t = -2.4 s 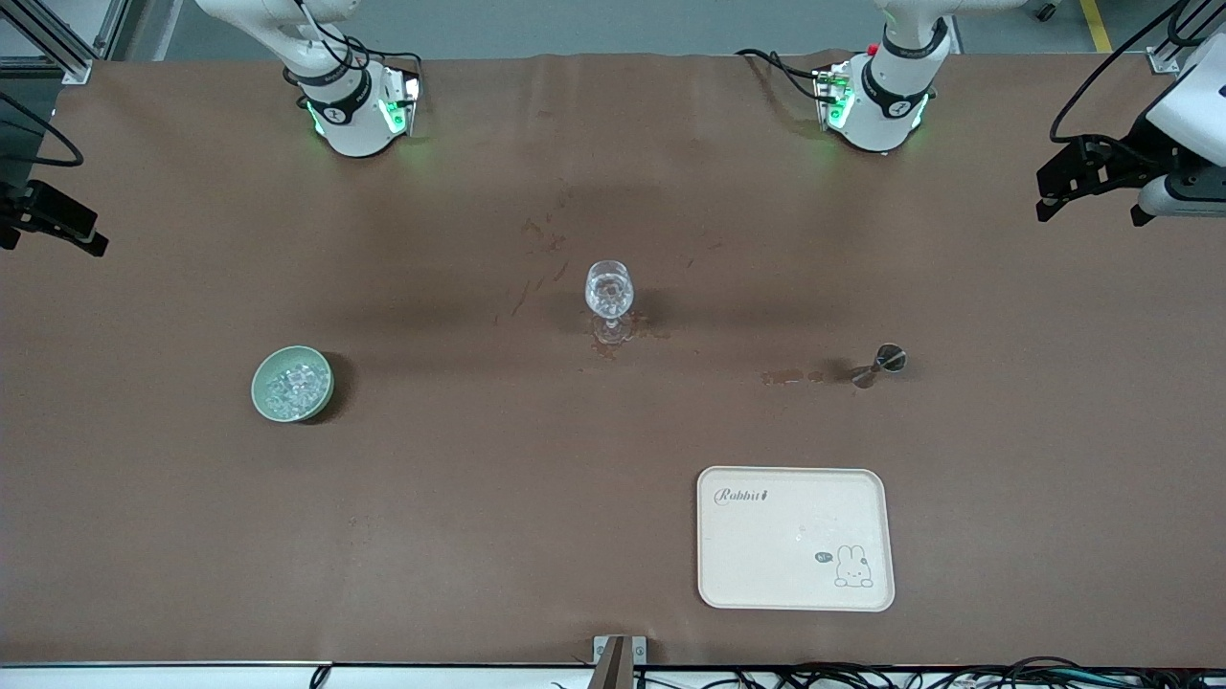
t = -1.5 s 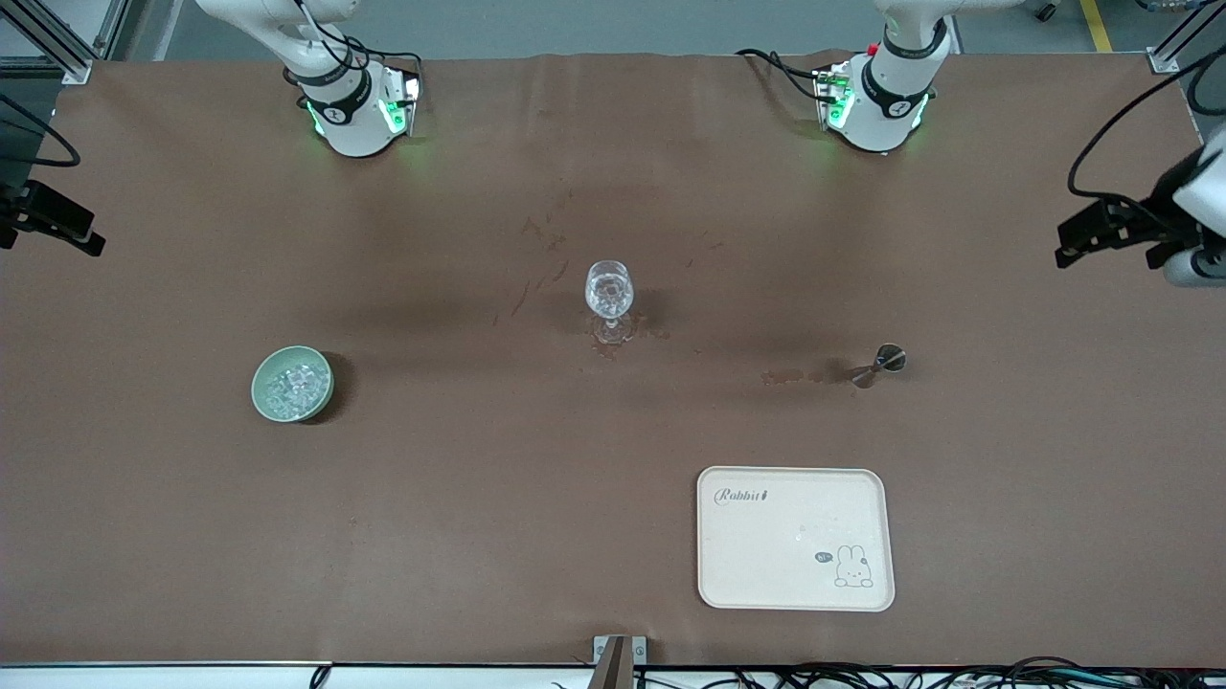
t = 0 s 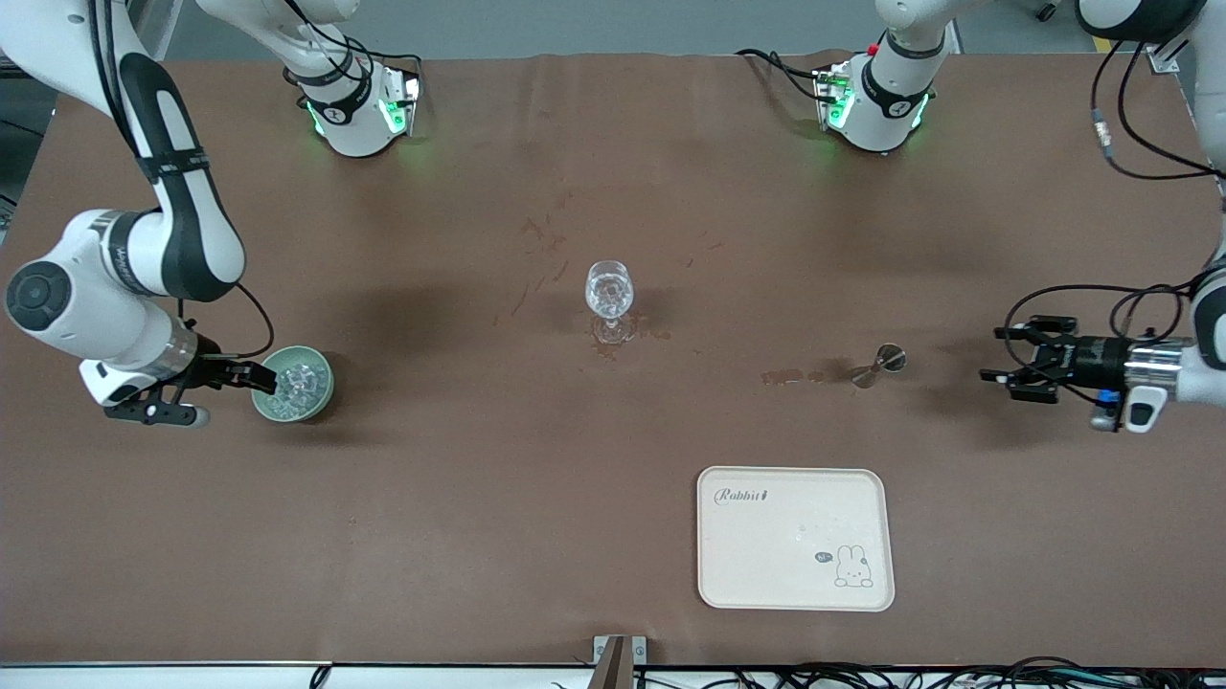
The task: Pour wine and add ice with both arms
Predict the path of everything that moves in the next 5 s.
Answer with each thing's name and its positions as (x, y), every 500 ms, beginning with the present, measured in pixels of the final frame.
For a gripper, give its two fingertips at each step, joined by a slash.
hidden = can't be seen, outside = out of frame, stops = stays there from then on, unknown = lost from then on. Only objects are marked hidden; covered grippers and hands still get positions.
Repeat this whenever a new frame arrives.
metal jigger: (879, 366) (879, 366) (879, 366) (879, 366) (879, 366) (876, 362) (852, 359) (808, 346) (727, 315) (661, 285) (640, 267)
clear ice cube: (301, 383) (301, 383) (301, 383) (301, 383) (301, 383) (301, 383) (299, 383) (280, 385) (181, 371) (76, 335) (53, 305)
robot's left gripper: (979, 374)/(992, 335) (916, 378)/(921, 339) (891, 381)/(894, 344) (868, 382)/(873, 348) (867, 378)/(870, 351) (865, 370)/(866, 358) (843, 366)/(845, 355) (798, 358)/(802, 345) (722, 329)/(726, 315) (656, 282)/(659, 268) (646, 266)/(648, 252)
robot's right gripper: (221, 383)/(270, 388) (257, 381)/(296, 384) (268, 378)/(301, 381) (278, 378)/(309, 381) (282, 377)/(310, 379) (284, 374)/(310, 377) (289, 375)/(306, 377) (281, 374)/(294, 376) (184, 370)/(200, 373) (37, 282)/(57, 284) (31, 261)/(51, 263)

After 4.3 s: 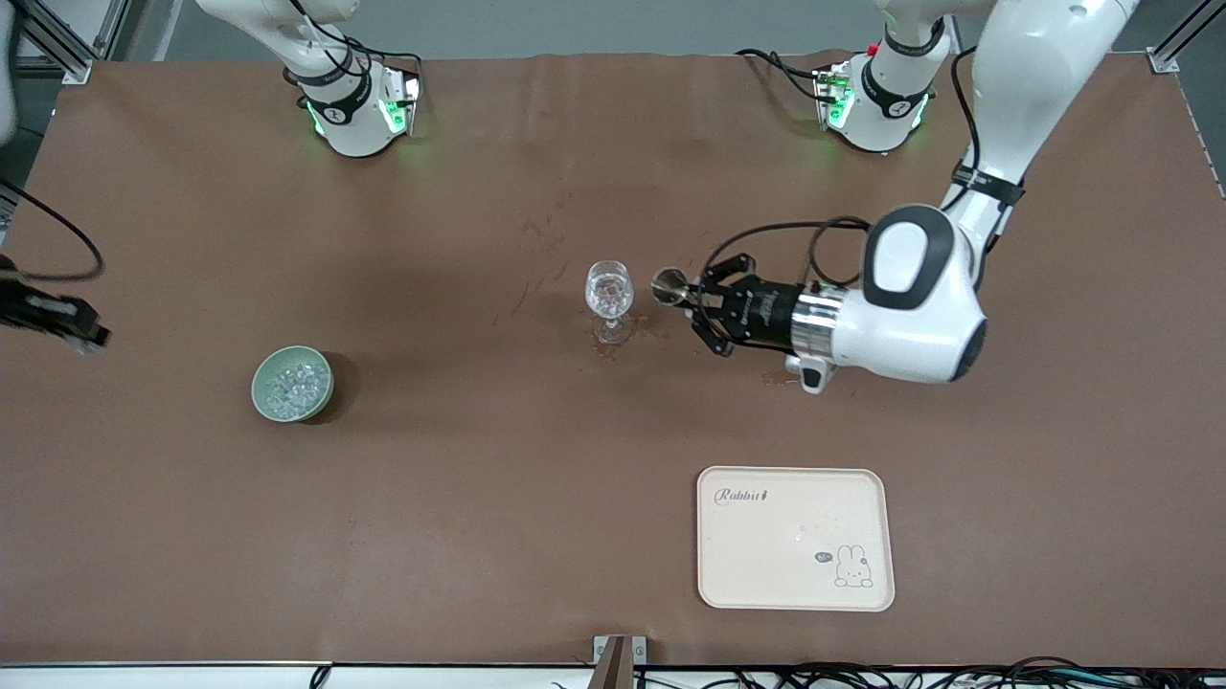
metal jigger: (670, 293) (650, 275) (629, 257) (618, 249) (616, 251) (618, 246) (621, 241) (621, 243) (621, 253) (626, 271) (641, 296)
clear ice cube: (86, 348) (63, 318) (40, 288) (32, 272) (36, 270) (36, 270) (36, 270) (36, 270) (36, 270) (38, 270) (49, 269)
robot's left gripper: (673, 302)/(677, 288) (654, 274)/(656, 260) (646, 262)/(647, 249) (641, 253)/(640, 240) (641, 253)/(640, 240) (638, 251)/(636, 239) (647, 230)/(644, 218) (644, 238)/(640, 226) (643, 243)/(639, 232) (646, 241)/(642, 230) (670, 282)/(668, 269)
robot's right gripper: (88, 337)/(106, 339) (24, 258)/(45, 260) (32, 261)/(53, 263) (37, 259)/(58, 261) stops

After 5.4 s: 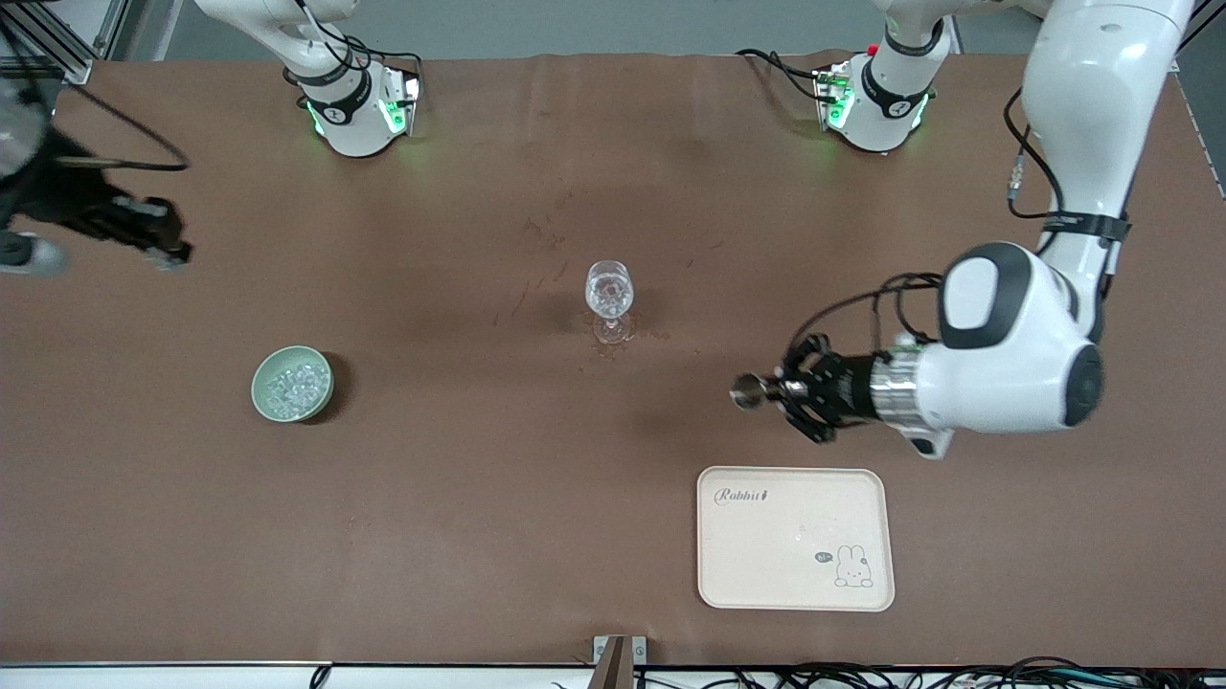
metal jigger: (751, 392) (817, 493) (838, 513) (821, 506) (827, 507) (831, 507) stops
clear ice cube: (165, 262) (398, 247) (554, 261) (608, 262) (612, 270) (615, 276) (615, 279) (615, 280) (613, 286) (610, 292) (609, 295)
robot's left gripper: (763, 397)/(762, 382) (825, 505)/(821, 491) (841, 532)/(836, 519) (820, 522)/(817, 509) (819, 524)/(815, 512) (824, 518)/(820, 506) (830, 527)/(819, 497) (864, 531)/(848, 480) (937, 468)/(943, 412) (891, 351)/(937, 310) (920, 281)/(991, 259)
robot's right gripper: (169, 252)/(189, 254) (403, 239)/(422, 243) (544, 254)/(560, 260) (589, 248)/(604, 254) (596, 252)/(611, 258) (596, 259)/(610, 264) (598, 262)/(613, 267) (592, 261)/(619, 270) (588, 258)/(625, 271) (565, 261)/(622, 282) (345, 266)/(413, 294)

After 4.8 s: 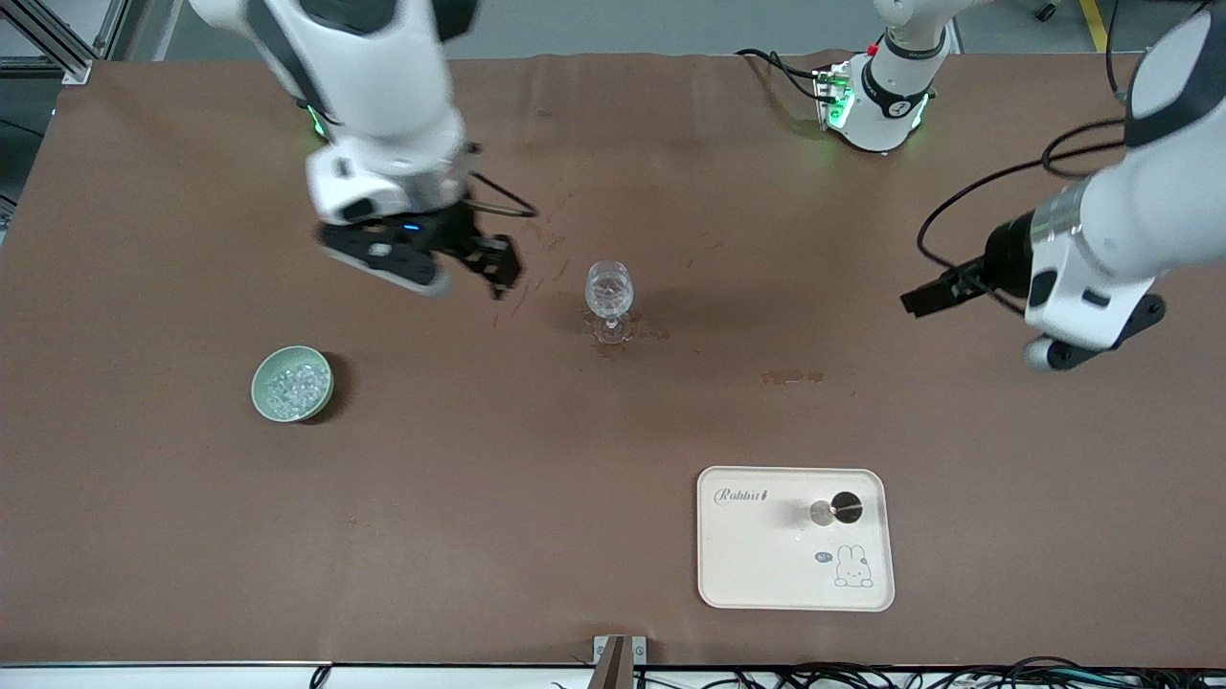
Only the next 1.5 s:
robot's left gripper: (905, 304)/(966, 273) (922, 258)/(1001, 245) (974, 217)/(1058, 208) (1007, 191)/(1084, 183)
robot's right gripper: (437, 267)/(502, 293) (189, 265)/(263, 297) (12, 258)/(94, 278) outside/(56, 273)

